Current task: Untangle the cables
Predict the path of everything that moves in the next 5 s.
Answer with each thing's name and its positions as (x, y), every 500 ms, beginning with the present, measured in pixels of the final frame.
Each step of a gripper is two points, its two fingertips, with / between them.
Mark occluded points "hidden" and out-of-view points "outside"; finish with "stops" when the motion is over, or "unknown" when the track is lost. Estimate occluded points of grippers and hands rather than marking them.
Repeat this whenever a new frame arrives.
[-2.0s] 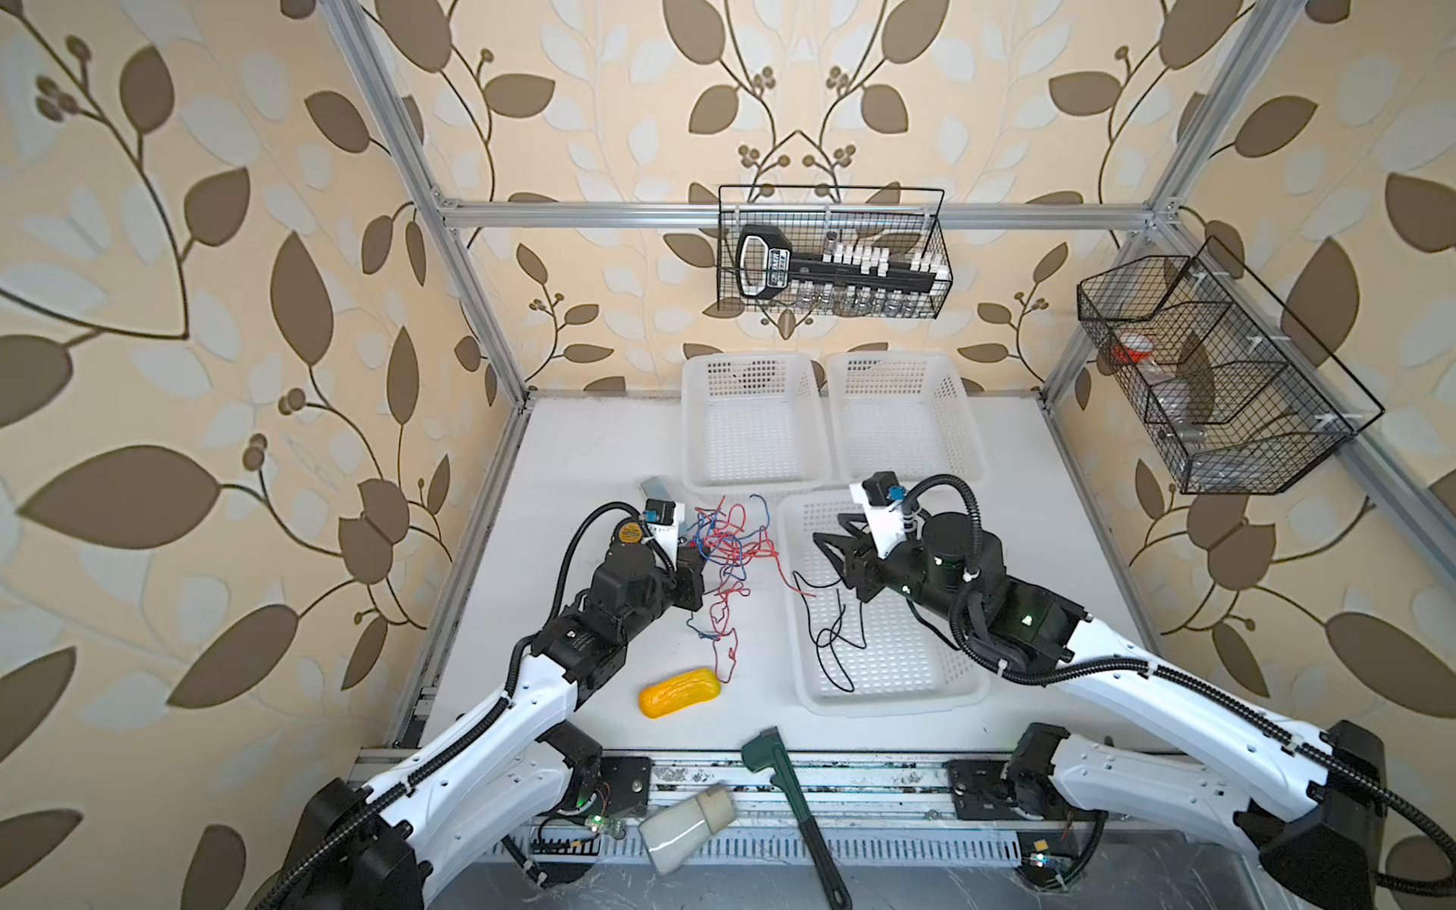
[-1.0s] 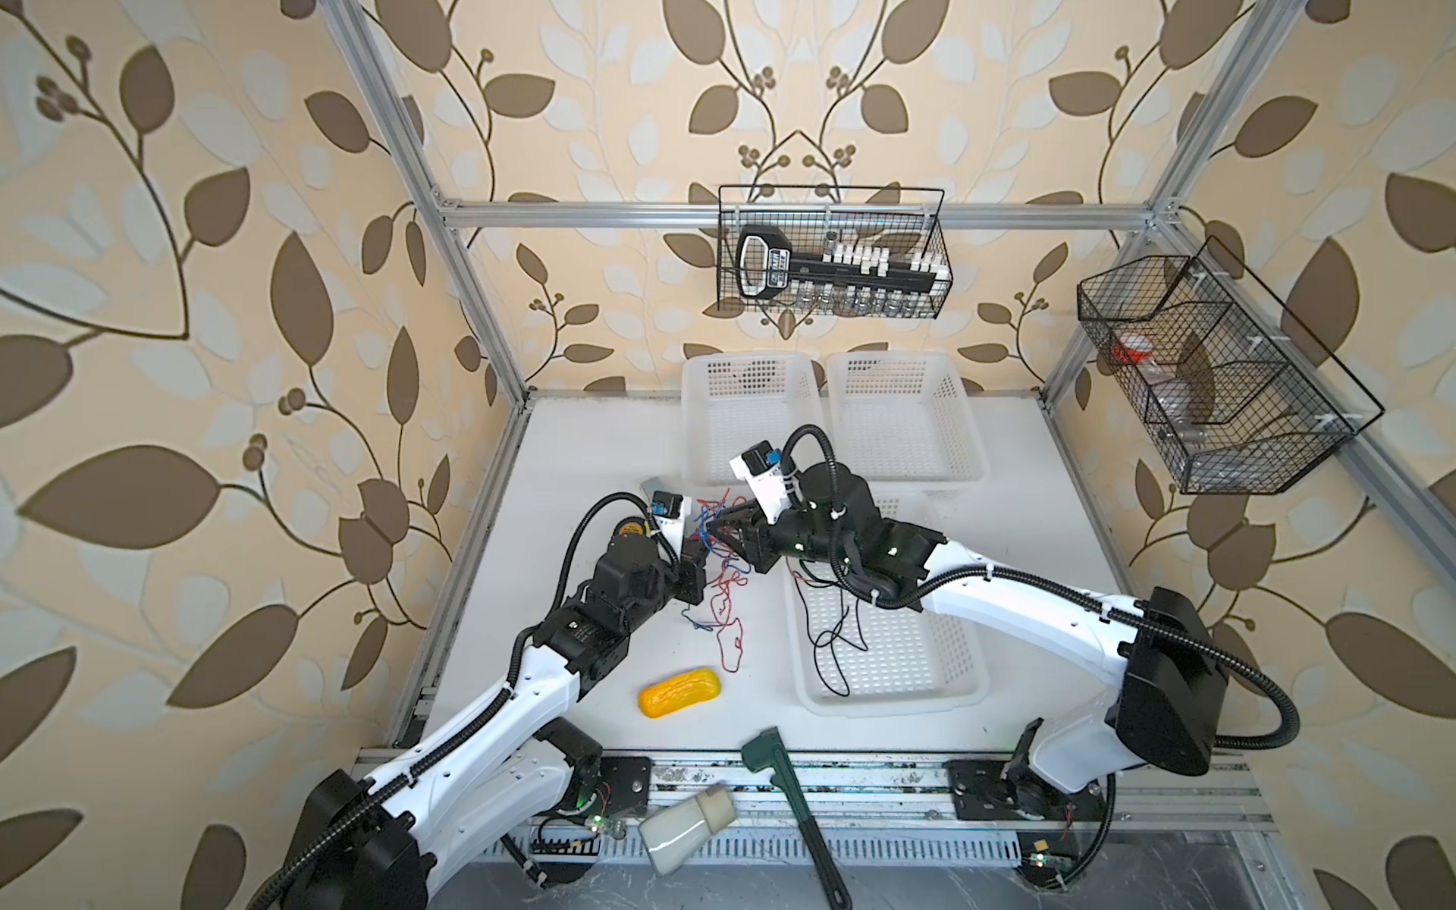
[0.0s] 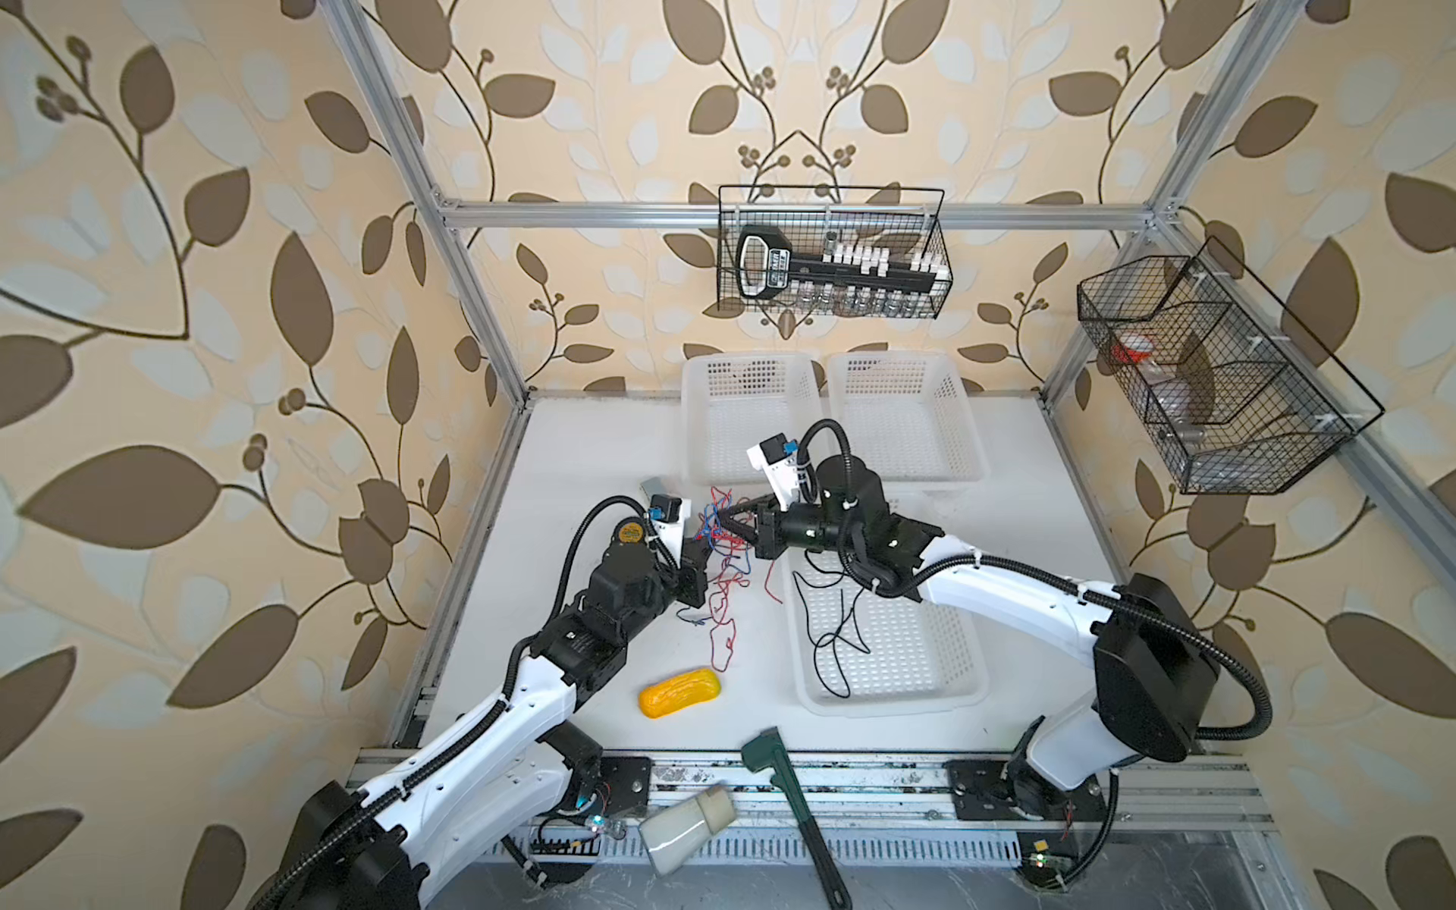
red cable: (728, 566) (730, 535) (732, 546) (730, 561) (735, 570) (733, 574) (717, 572) (694, 558) (715, 569) (736, 592) (737, 599)
blue cable: (712, 544) (735, 523) (730, 535) (724, 547) (721, 558) (714, 565) (703, 563) (692, 549) (698, 556) (705, 566) (705, 565)
robot's left gripper: (710, 537)/(711, 537) (687, 529)/(703, 534) (668, 523)/(701, 530) (700, 521)/(729, 534) (724, 527)/(731, 533) (724, 532)/(725, 532) (706, 538)/(707, 538) (683, 531)/(684, 531) (687, 533)/(687, 533) (701, 536)/(701, 536) (702, 536)/(702, 536)
robot's right gripper: (720, 515)/(720, 515) (756, 501)/(756, 501) (759, 500)/(759, 500) (734, 527)/(734, 527) (731, 528)/(731, 528) (733, 525)/(733, 525) (730, 536)/(730, 536) (758, 517)/(758, 517) (754, 519)/(758, 517) (720, 516)/(728, 511) (717, 523)/(717, 523)

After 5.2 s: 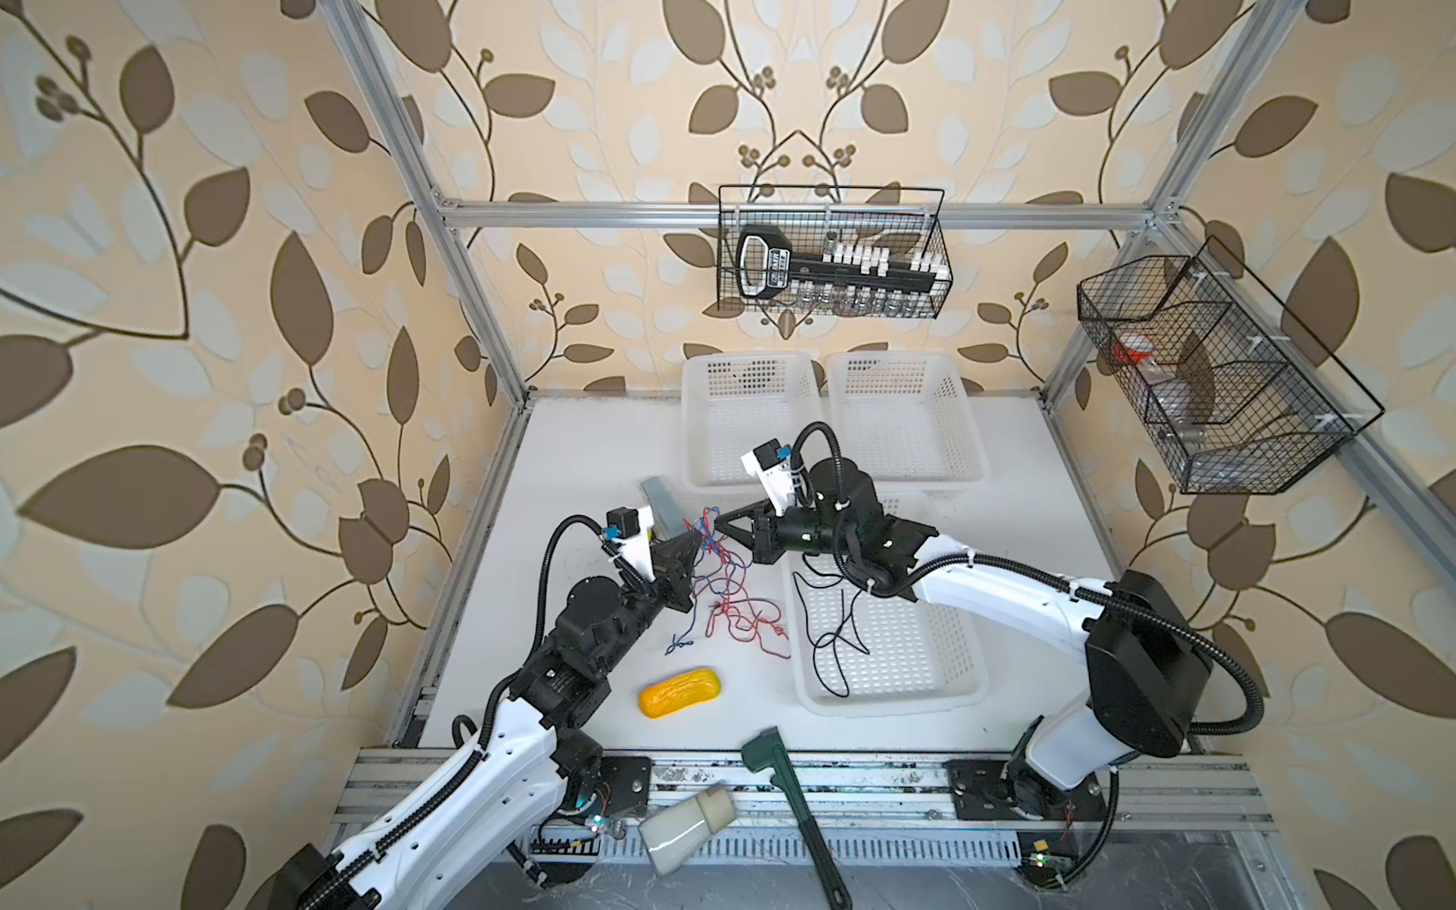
blue cable: (705, 564) (680, 560) (692, 560) (699, 560) (693, 568) (671, 588) (659, 588) (658, 584) (659, 583) (666, 582) (678, 568)
robot's left gripper: (694, 532)/(694, 532) (666, 521)/(666, 521) (678, 518)/(678, 518) (696, 520)/(697, 520) (694, 521)/(694, 521) (682, 520)/(683, 520) (641, 520)/(676, 516) (618, 569)/(666, 552) (613, 617)/(658, 596) (632, 620)/(641, 615) (645, 588)/(645, 588)

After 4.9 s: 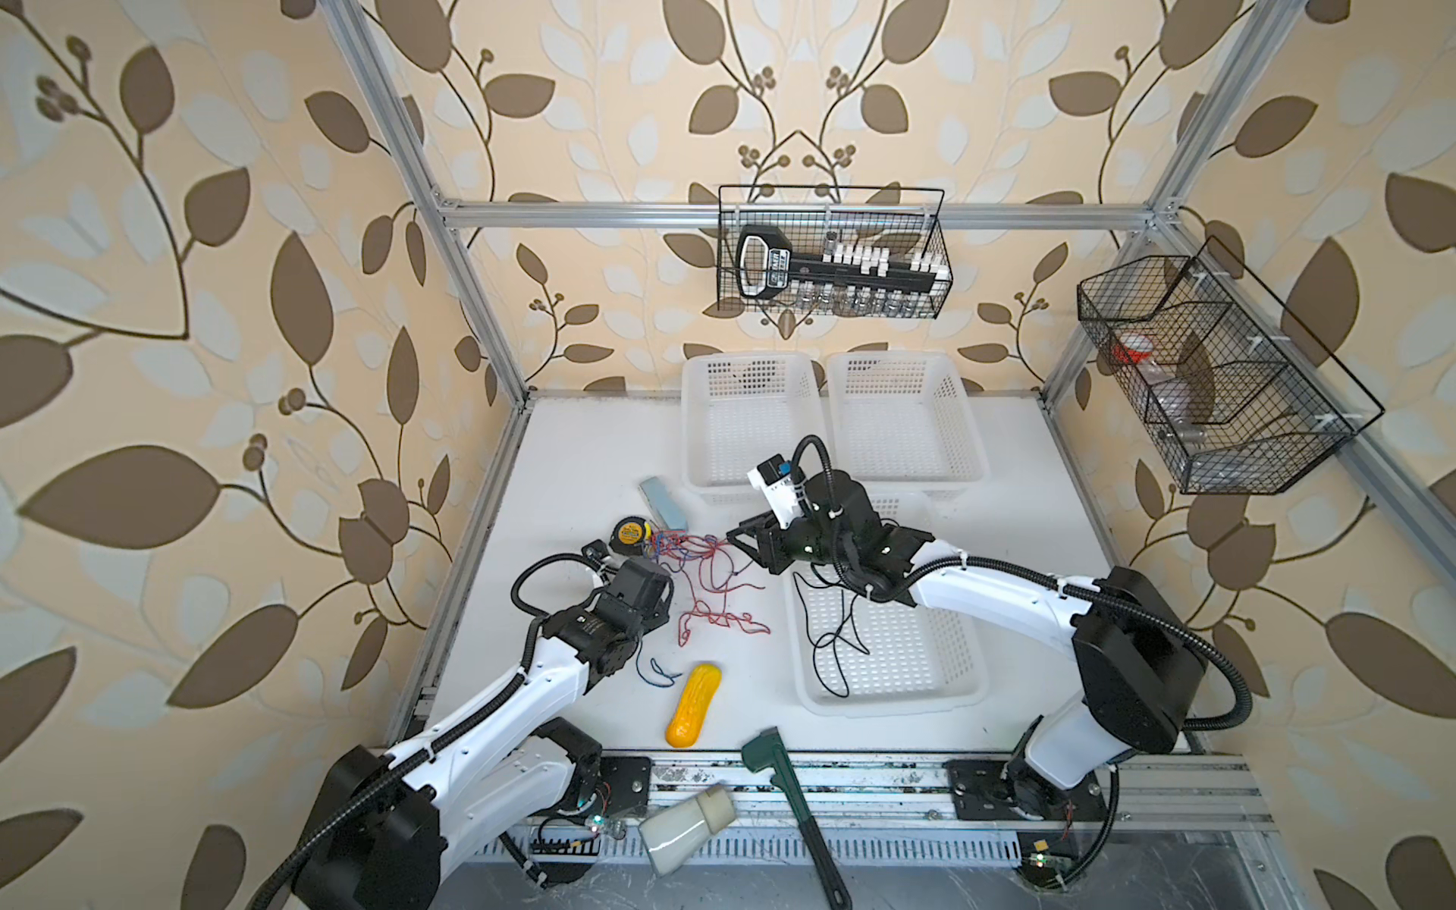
red cable: (712, 585) (730, 563) (735, 550) (719, 544) (726, 544) (734, 550) (733, 551) stops
blue cable: (671, 578) (695, 542) (710, 533) (702, 526) (703, 524) (709, 529) (707, 529) (705, 533) stops
robot's left gripper: (640, 600)/(640, 600) (672, 558)/(672, 558) (692, 545)/(692, 545) (667, 527)/(667, 527) (673, 527)/(673, 527) (681, 530)/(681, 530) (683, 531)/(683, 531) (682, 532)/(683, 532) (658, 530)/(658, 530) (630, 538)/(630, 538) (641, 525)/(641, 525)
robot's right gripper: (728, 536)/(739, 529) (718, 537)/(731, 527) (730, 520)/(740, 513) (739, 513)/(742, 511) (733, 514)/(744, 506) (746, 503)/(756, 496) (728, 518)/(735, 512) (729, 515)/(736, 509) (734, 508)/(734, 508) (743, 514)/(743, 514) (732, 525)/(732, 525)

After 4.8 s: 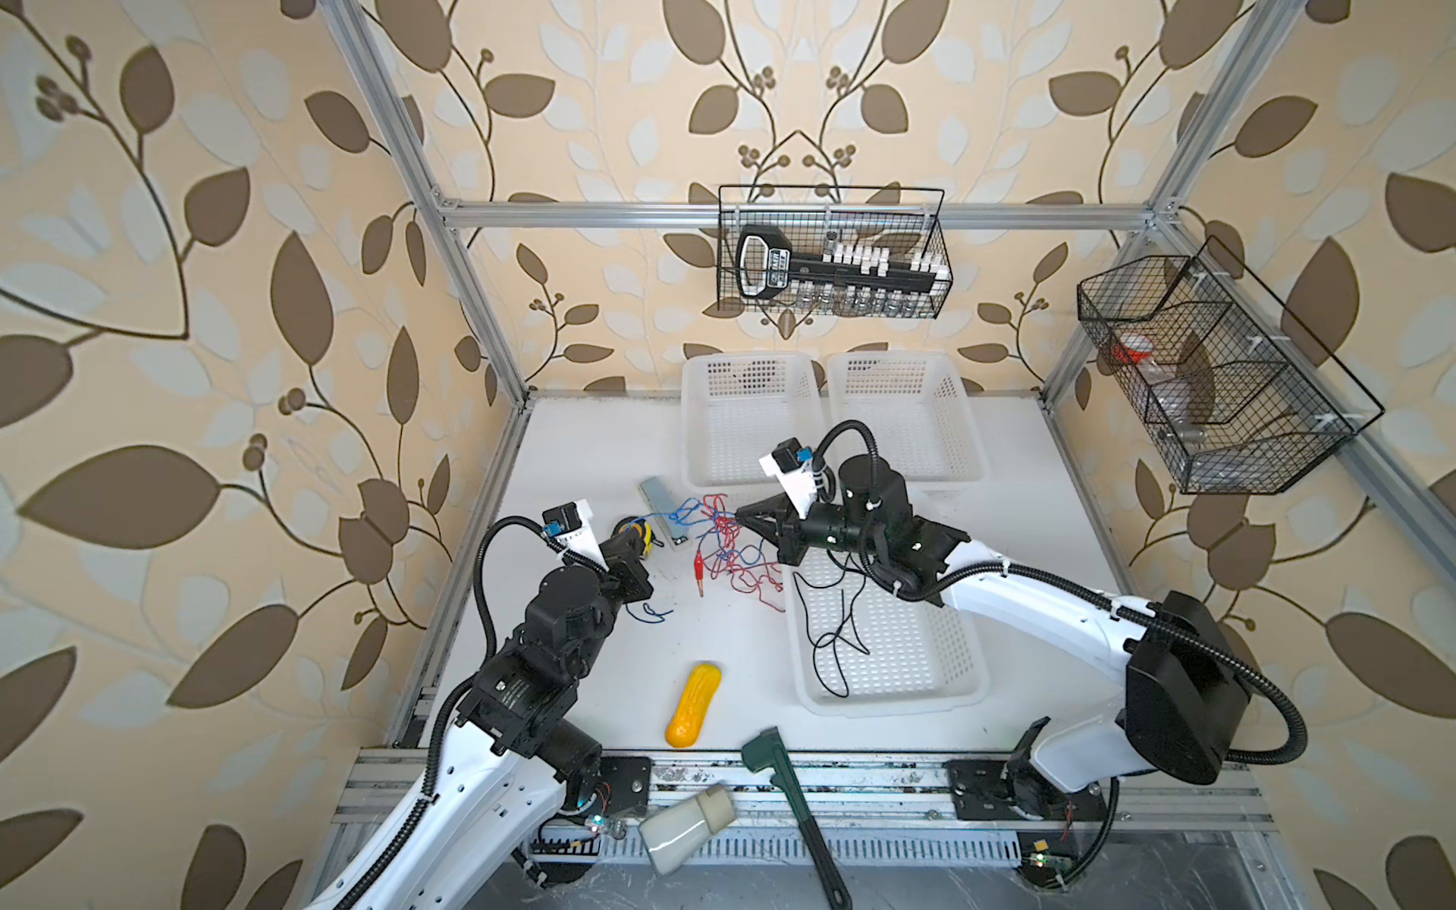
red cable: (737, 555) (730, 574) (737, 585) (742, 587) (742, 585) (745, 583) (741, 574) (728, 566) (712, 568) (717, 567) (724, 562)
blue cable: (698, 539) (695, 543) (703, 547) (712, 550) (722, 550) (727, 549) (719, 538) (690, 522) (657, 515) (666, 518) (695, 525)
robot's left gripper: (635, 529)/(637, 528) (643, 526)/(643, 526) (660, 527)/(660, 527) (665, 527)/(666, 527) (674, 524)/(674, 524) (679, 521)/(679, 521) (683, 519)/(684, 519) (623, 496)/(623, 496) (585, 498)/(585, 498) (605, 497)/(605, 497) (644, 494)/(644, 494)

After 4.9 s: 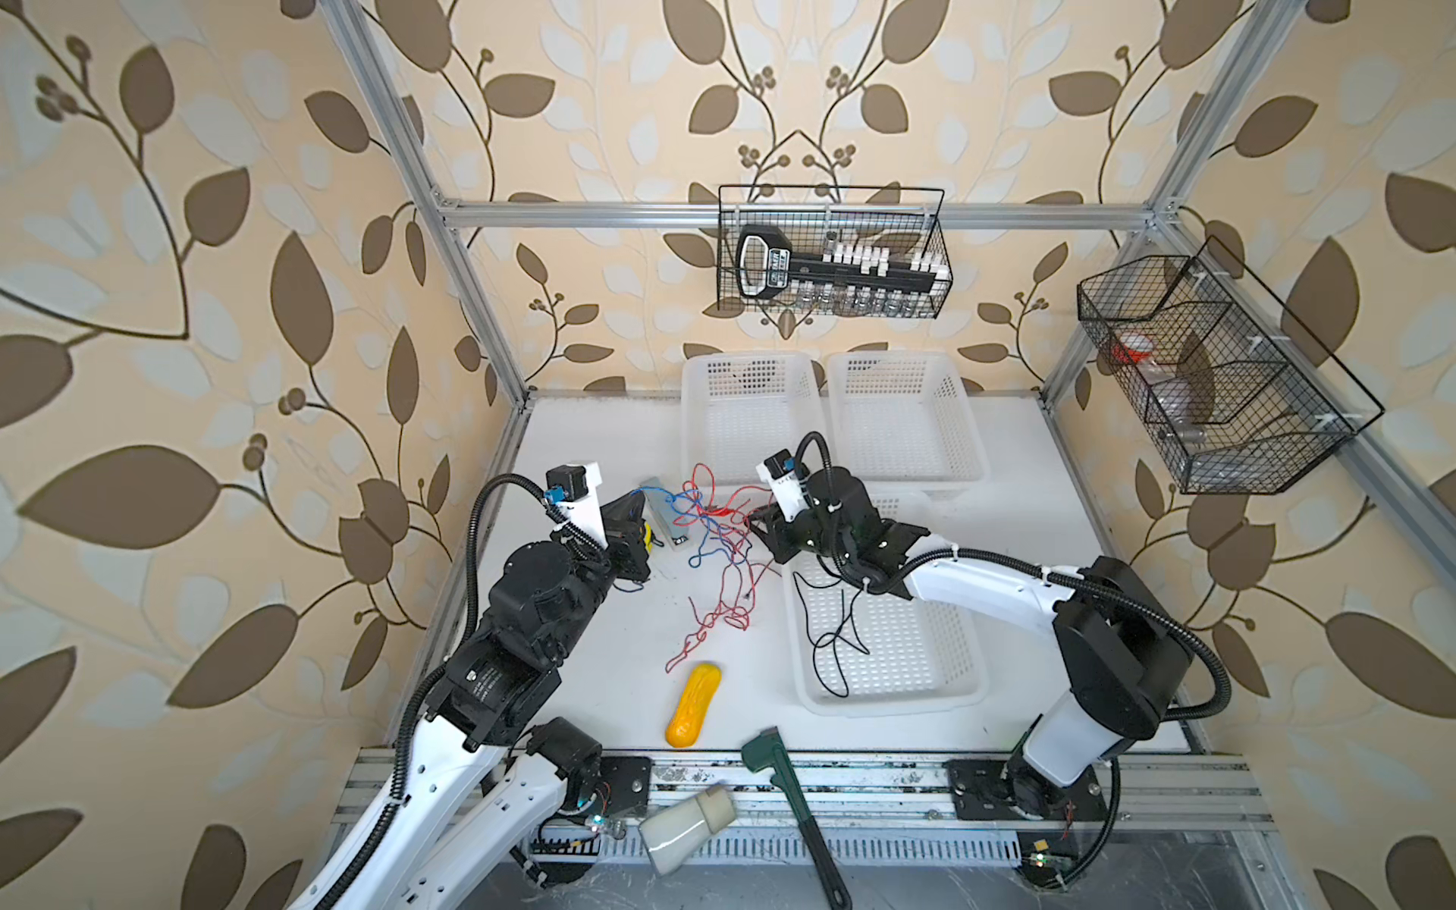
red cable: (726, 562) (719, 562) (722, 560) (726, 558) (728, 560) (726, 560) (722, 559) (716, 566) (714, 562) (694, 561) (695, 562)
robot's left gripper: (641, 492)/(641, 492) (658, 499)/(658, 499) (659, 503)/(659, 503) (656, 499)/(657, 499) (670, 501)/(670, 501) (668, 499)/(669, 499) (669, 498)/(669, 498) (660, 494)/(661, 494) (647, 494)/(648, 494) (639, 493)/(639, 493) (641, 470)/(641, 470)
robot's right gripper: (745, 520)/(753, 515) (750, 509)/(769, 491) (762, 517)/(785, 495) (810, 512)/(839, 500) (752, 516)/(773, 496) (731, 532)/(743, 519) (721, 525)/(721, 525) (722, 528)/(722, 528) (720, 523)/(720, 523) (721, 529)/(723, 527) (738, 546)/(749, 538)

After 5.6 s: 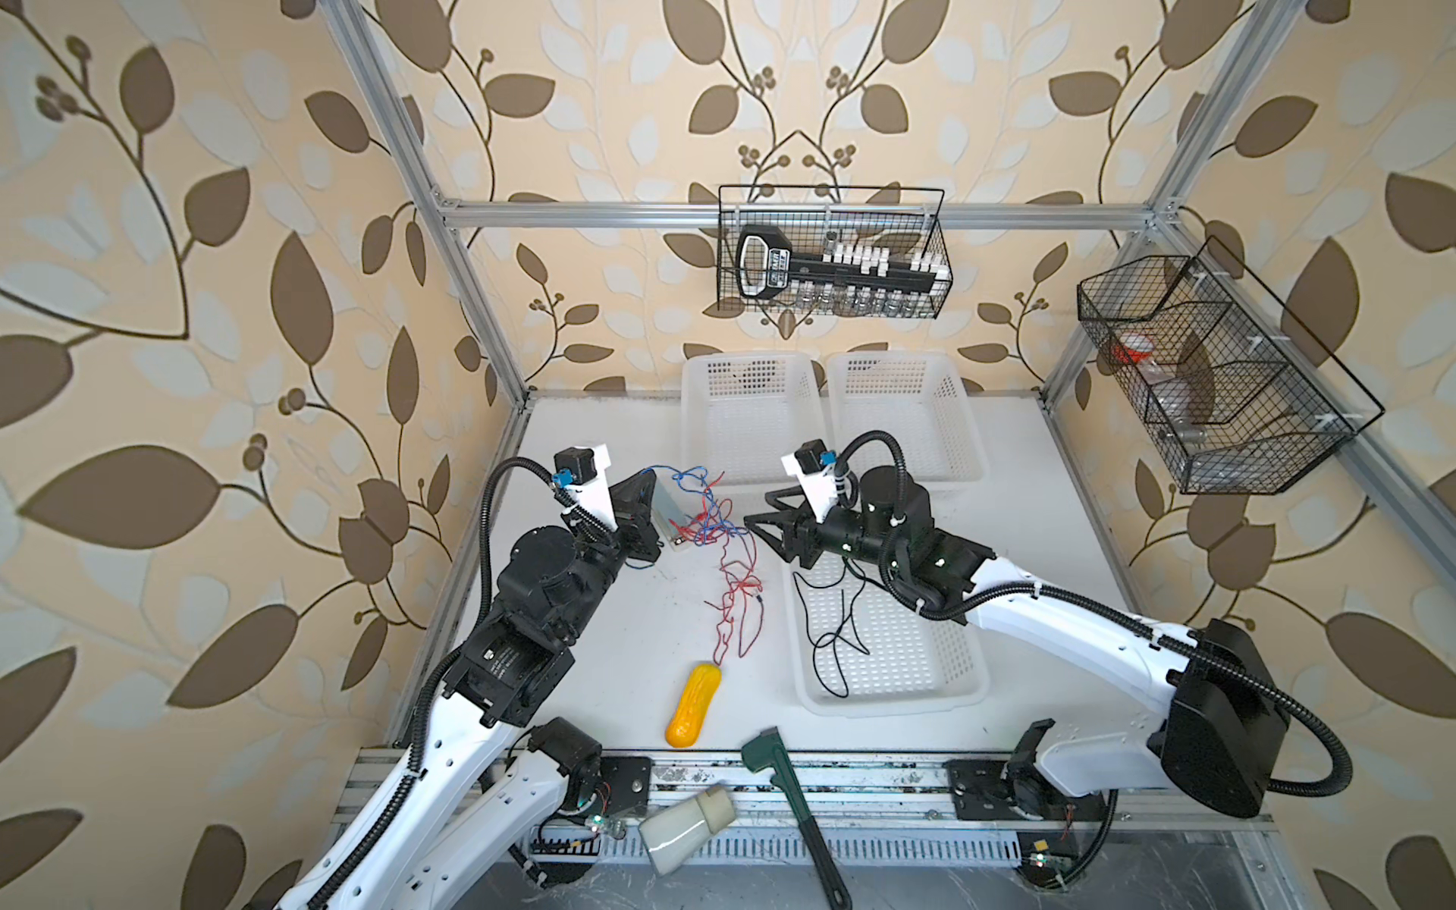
red cable: (723, 566) (727, 572) (738, 573) (744, 583) (746, 598) (745, 601) (741, 599) (742, 587) (744, 575) stops
blue cable: (698, 505) (710, 516) (727, 527) (737, 538) (742, 545) (744, 545) (740, 540) (737, 527) (733, 521) stops
robot's left gripper: (651, 471)/(651, 471) (672, 481)/(672, 481) (684, 490)/(684, 490) (692, 495)/(692, 495) (695, 495)/(695, 495) (698, 497)/(698, 497) (701, 497)/(701, 497) (700, 502)/(700, 502) (709, 515)/(709, 515) (699, 522)/(699, 522) (700, 528)/(700, 528)
robot's right gripper: (746, 521)/(764, 501) (729, 527)/(746, 507) (740, 508)/(759, 489) (748, 505)/(762, 487) (761, 517)/(773, 500) (752, 525)/(762, 508) (740, 521)/(744, 513) (748, 501)/(748, 501) (740, 477)/(740, 477) stops

